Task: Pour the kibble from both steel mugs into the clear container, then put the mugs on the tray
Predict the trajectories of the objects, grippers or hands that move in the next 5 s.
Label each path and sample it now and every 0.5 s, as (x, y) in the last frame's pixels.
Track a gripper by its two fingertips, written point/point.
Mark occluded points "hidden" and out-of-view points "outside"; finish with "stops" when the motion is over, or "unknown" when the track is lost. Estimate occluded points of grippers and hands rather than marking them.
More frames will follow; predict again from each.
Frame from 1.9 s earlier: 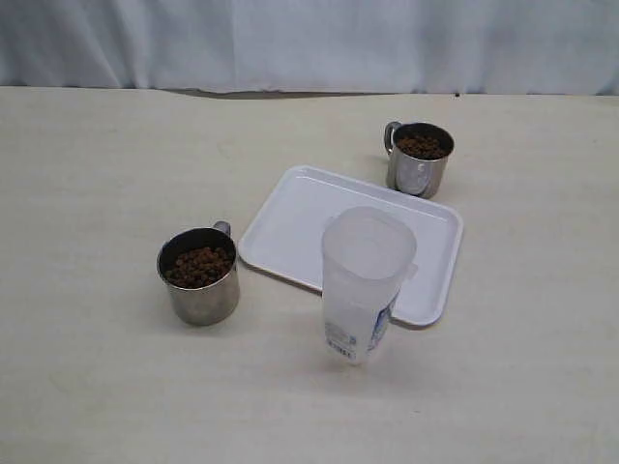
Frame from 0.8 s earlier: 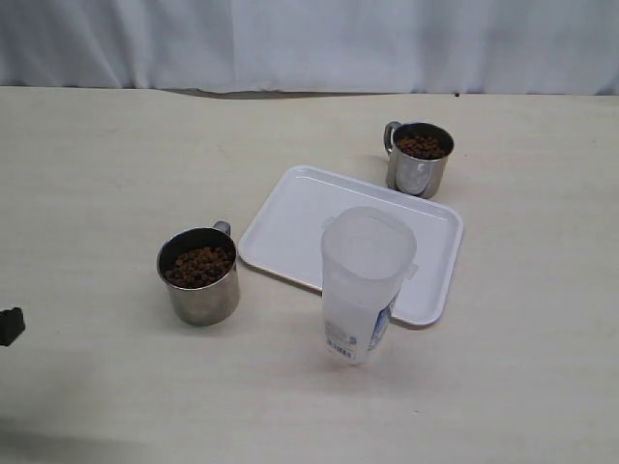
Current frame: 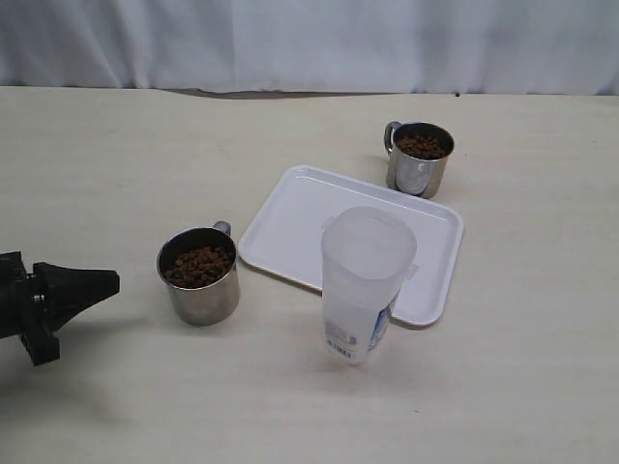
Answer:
robot's left gripper: (119, 282)/(119, 282) (124, 277)/(127, 284) (126, 251)/(152, 286) (140, 270)/(155, 314) (145, 282)/(155, 331) (149, 282)/(159, 338) (146, 268)/(159, 323) (156, 257)/(174, 309) (165, 262)/(178, 312) (212, 249)/(222, 300) (212, 262)/(224, 309)

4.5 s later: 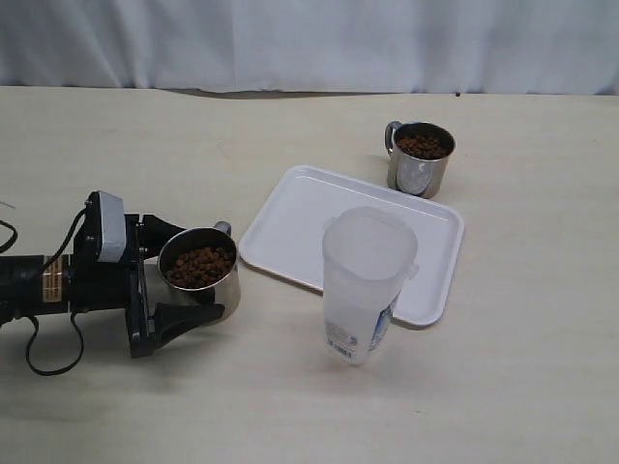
steel mug: (199, 276) (199, 274) (199, 273) (199, 271) (198, 267) (197, 263) (196, 261) (196, 262) (195, 262) (181, 176) (219, 135)
robot's left gripper: (212, 249)/(222, 300) (212, 262)/(224, 309) (215, 255)/(227, 302) (215, 256)/(227, 304) (211, 248)/(226, 292) (210, 248)/(226, 290) (209, 241)/(226, 282) (209, 240)/(226, 281) (213, 248)/(226, 283) (174, 141)/(195, 177) (231, 123)/(254, 167)

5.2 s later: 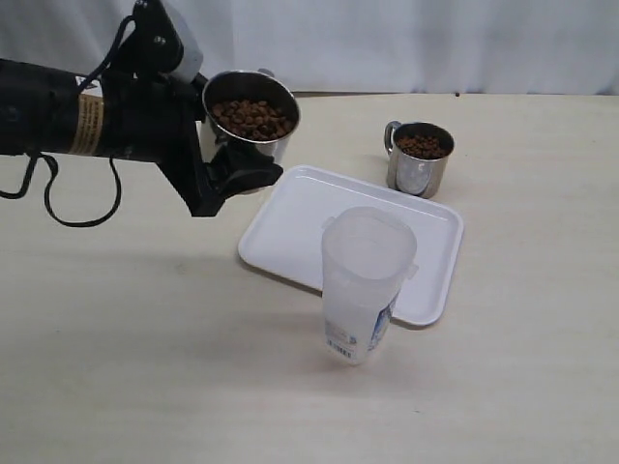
steel mug: (248, 130) (268, 139) (289, 138) (312, 123) (318, 126) (307, 137) (302, 148) (304, 158) (306, 142) (307, 140) (307, 146)
robot's left gripper: (258, 121)/(279, 169) (279, 140)/(296, 194) (289, 97)/(308, 155) (311, 104)/(329, 165) (317, 99)/(333, 163) (305, 128)/(316, 192) (306, 114)/(319, 179) (298, 131)/(310, 196) (285, 93)/(303, 164) (288, 107)/(305, 178) (298, 146)/(310, 213)

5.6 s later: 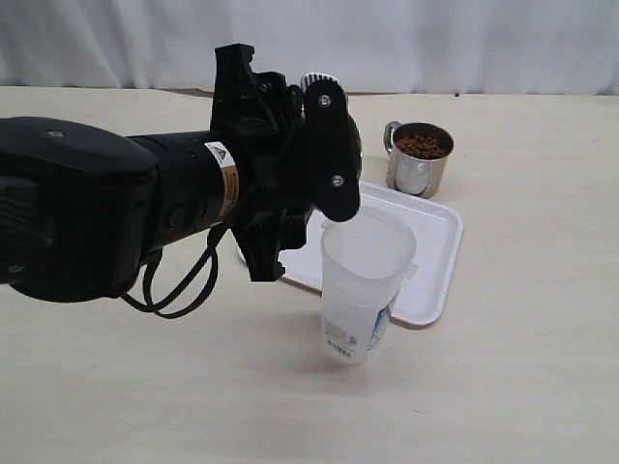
steel mug: (308, 153) (308, 174) (316, 170) (325, 165) (328, 165) (329, 166) (336, 165) (340, 163) (340, 160) stops
robot's left gripper: (301, 125)/(310, 194) (303, 145)/(308, 212) (305, 137)/(309, 206) (317, 128)/(320, 199) (317, 132)/(317, 202) (319, 128)/(316, 199) (326, 116)/(322, 187) (339, 128)/(324, 196) (336, 124)/(321, 191) (333, 121)/(314, 187) (335, 118)/(315, 184)

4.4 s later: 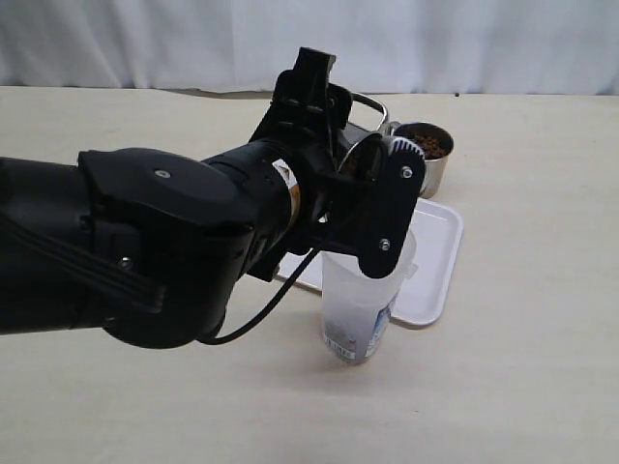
steel mug: (340, 159) (341, 157) (342, 155) (343, 152) (344, 150) (349, 148) (351, 145) (355, 139) (359, 132) (363, 126) (370, 120)
robot's left gripper: (333, 121)/(315, 188) (335, 118)/(315, 184) (337, 114)/(316, 180) (339, 115)/(314, 180) (344, 117)/(316, 181) (348, 119)/(317, 181) (352, 116)/(317, 176) (361, 105)/(320, 162) (365, 104)/(320, 157) (387, 103)/(333, 149) (404, 91)/(342, 129)

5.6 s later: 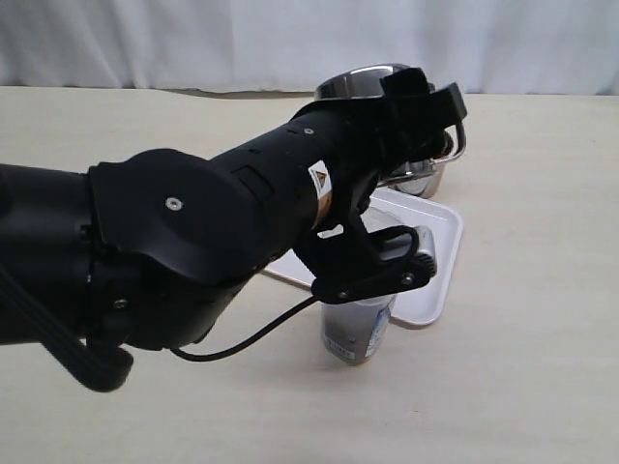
steel mug: (379, 129) (389, 141) (392, 147) (391, 137) (365, 68) (273, 74) (140, 130) (132, 166) (156, 195) (172, 214) (172, 217)
robot's left gripper: (420, 107)/(353, 135) (434, 129)/(361, 136) (437, 135)/(364, 135) (444, 145)/(371, 137) (370, 18)/(345, 104) (289, 10)/(301, 103) (109, 89)/(148, 139) (172, 184)/(196, 214) (182, 199)/(203, 226) (183, 207)/(204, 240) (136, 208)/(153, 239)

